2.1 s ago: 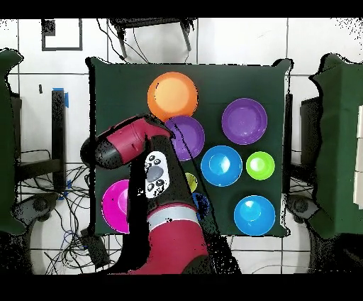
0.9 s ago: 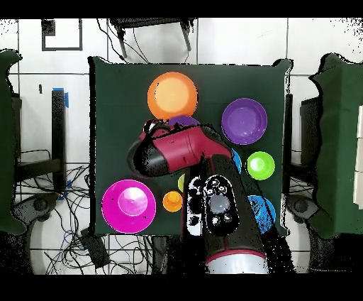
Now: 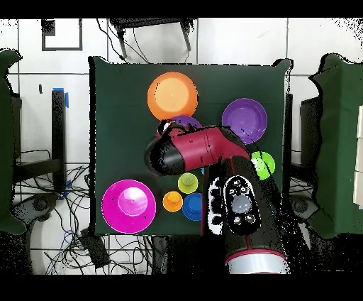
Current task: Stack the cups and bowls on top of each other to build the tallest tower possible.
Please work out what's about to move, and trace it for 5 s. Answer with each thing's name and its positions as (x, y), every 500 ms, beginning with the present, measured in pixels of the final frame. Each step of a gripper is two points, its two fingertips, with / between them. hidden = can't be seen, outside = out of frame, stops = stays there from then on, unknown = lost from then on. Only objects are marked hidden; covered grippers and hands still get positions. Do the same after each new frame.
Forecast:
light blue bowl: (221, 166) (221, 166) (221, 166) (221, 166) (221, 166) (221, 166) (221, 166) (221, 166) (224, 166) (229, 165) (229, 165)
gripper: (178, 120)/(189, 124) (185, 118)/(196, 122) (190, 117)/(201, 121) (192, 122)/(203, 125) (193, 129)/(204, 132) (200, 137)/(211, 138) (208, 140)/(219, 141) (219, 146)/(230, 148) (229, 160)/(239, 164) (230, 164)/(239, 168) (226, 162)/(236, 166)

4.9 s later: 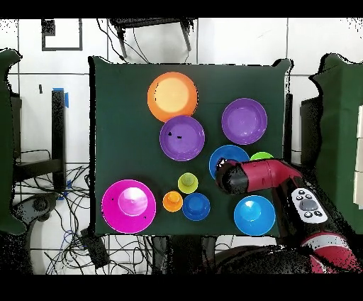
light blue bowl: (229, 165) (229, 164) (228, 163) (228, 163) (228, 163) (228, 163) (229, 164) (240, 170) (247, 169) (244, 165) (233, 162)
bright green cup: (262, 166) (262, 166) hidden (262, 166) (262, 166) hidden hidden (272, 166) (280, 166) stops
gripper: (227, 163)/(237, 167) (221, 157)/(230, 161) (217, 149)/(227, 153) (214, 145)/(224, 150) (210, 143)/(220, 147) (206, 145)/(216, 149) (210, 152)/(220, 155) (223, 158)/(227, 159) (230, 159)/(230, 159) (228, 155)/(228, 155) (215, 152)/(215, 152)

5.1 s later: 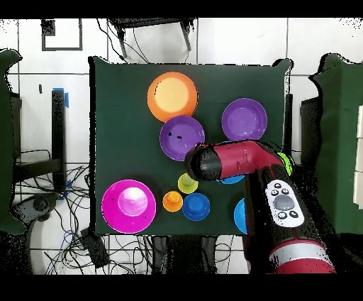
light blue bowl: (231, 162) (206, 149) hidden hidden hidden (169, 98) (169, 91) (169, 87) (170, 85) (174, 85) (177, 88)
gripper: (213, 152)/(213, 152) (194, 139)/(194, 139) (189, 118)/(189, 118) (180, 96)/(180, 96) (161, 91)/(161, 91) (149, 99)/(149, 99) (148, 89)/(148, 89) (148, 82)/(148, 82) (149, 81)/(149, 81) (152, 82)/(152, 82) (155, 89)/(155, 89)

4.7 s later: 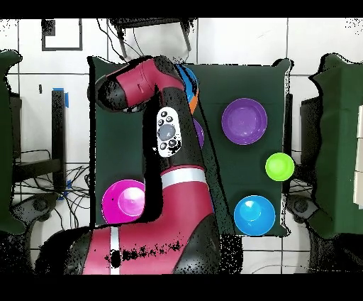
gripper: (153, 84)/(153, 84) (155, 90)/(155, 90) (155, 93)/(155, 93) (154, 93)/(154, 93) (154, 93)/(154, 93) (154, 93)/(154, 93) (154, 92)/(154, 92) (154, 90)/(154, 90) (153, 88)/(153, 88) (146, 86)/(155, 89) (142, 81)/(153, 84)

